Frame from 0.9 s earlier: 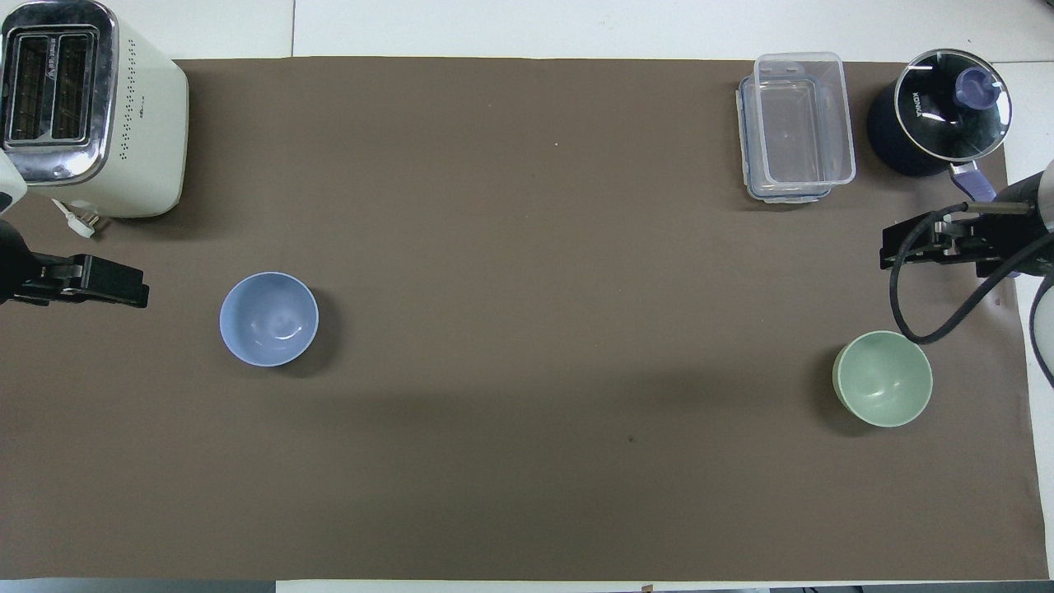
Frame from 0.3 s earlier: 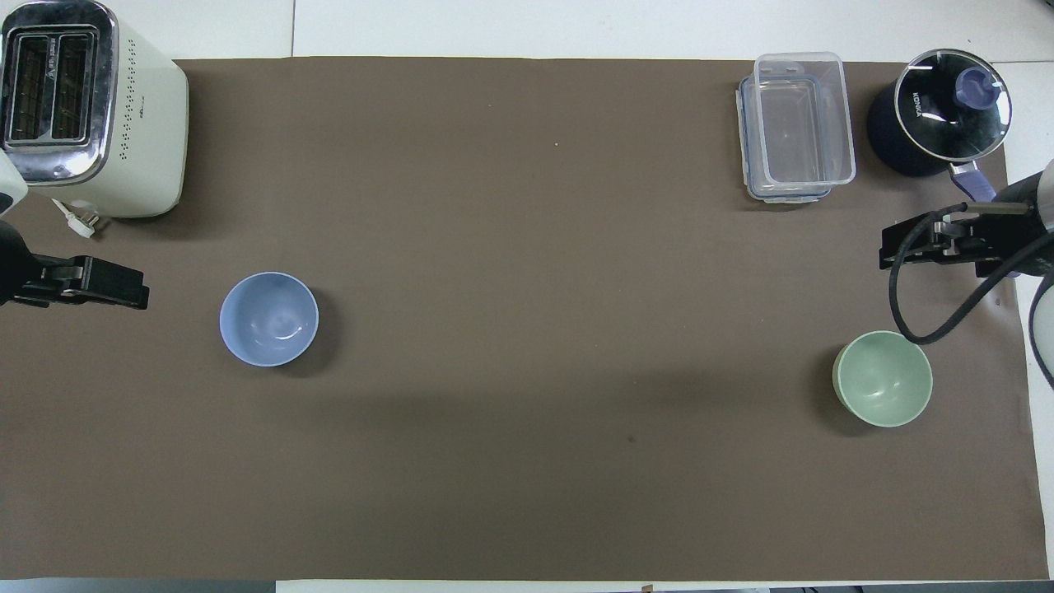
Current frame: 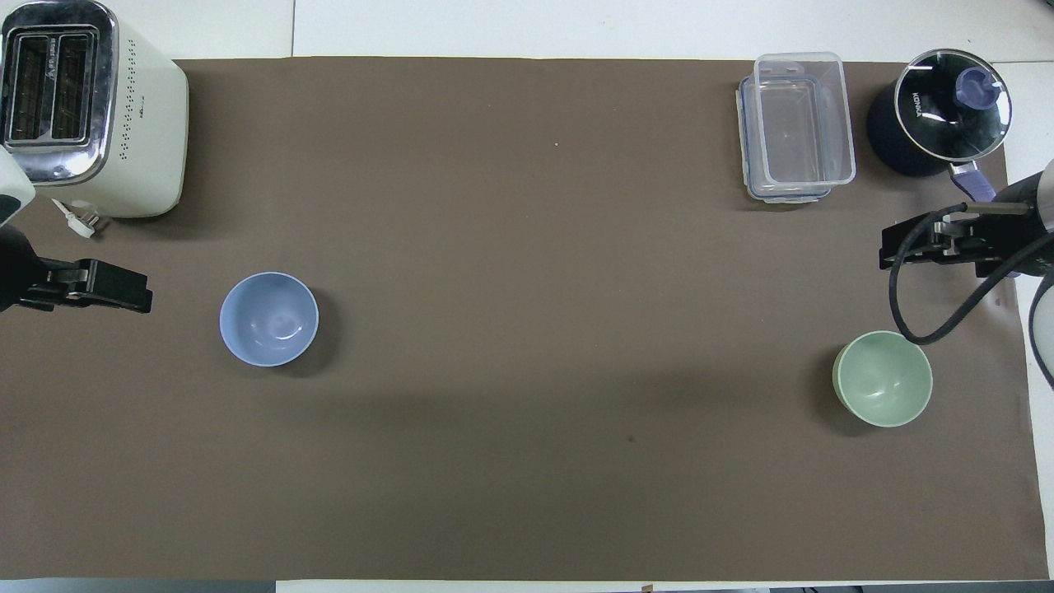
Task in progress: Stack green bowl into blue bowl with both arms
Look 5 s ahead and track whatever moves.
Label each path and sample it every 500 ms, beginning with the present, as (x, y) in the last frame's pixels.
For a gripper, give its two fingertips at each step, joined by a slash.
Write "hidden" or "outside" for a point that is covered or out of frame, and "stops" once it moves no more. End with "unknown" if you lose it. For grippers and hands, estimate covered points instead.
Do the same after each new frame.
blue bowl: (268, 318) (268, 318) (268, 318) (271, 318) (288, 312) (320, 287) (424, 290) (532, 338) (546, 352) stops
green bowl: (883, 379) (883, 379) (883, 379) (883, 379) (883, 379) (883, 379) (884, 378) (892, 365) (875, 347) (806, 339) (686, 331)
robot's left gripper: (143, 298)/(51, 298) (203, 316)/(127, 316) (247, 319)/(184, 319) (260, 316)/(220, 316) (236, 310)/(234, 310) (234, 290)/(232, 290) (393, 301)/(390, 302) (498, 349)/(496, 349) (503, 353)/(498, 353) (496, 325)/(442, 336) (346, 275)/(280, 285)
robot's right gripper: (978, 266)/(887, 260) (977, 266)/(886, 260) (973, 291)/(885, 287) (991, 348)/(915, 343) (982, 358)/(916, 368) (961, 372)/(912, 376) (929, 383)/(921, 384) (942, 354)/(939, 354) (902, 338)/(899, 338) (803, 331)/(800, 331) (682, 341)/(679, 340)

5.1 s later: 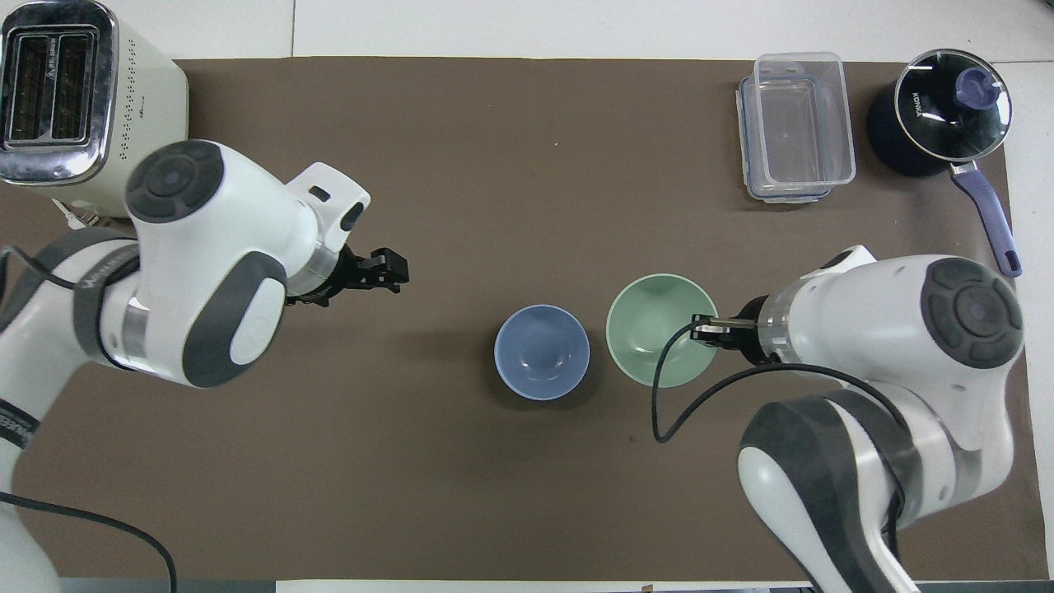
green bowl: (662, 329) (564, 338) (552, 341) (543, 348) stops
robot's left gripper: (313, 273)/(245, 279) (194, 272)/(114, 269) (142, 296)/(51, 288) (155, 278)/(67, 275) (137, 275)/(44, 275) (137, 274)/(44, 274) (136, 278)/(43, 279) (119, 276)/(24, 278) stops
robot's right gripper: (657, 345)/(654, 344) (604, 353)/(601, 352) (601, 352)/(598, 352) (592, 359)/(589, 359) (591, 362)/(589, 361) (591, 370)/(588, 369) (617, 367)/(579, 359) (754, 328)/(686, 309) (865, 320)/(789, 306) (929, 296)/(846, 282) (965, 280)/(875, 264)

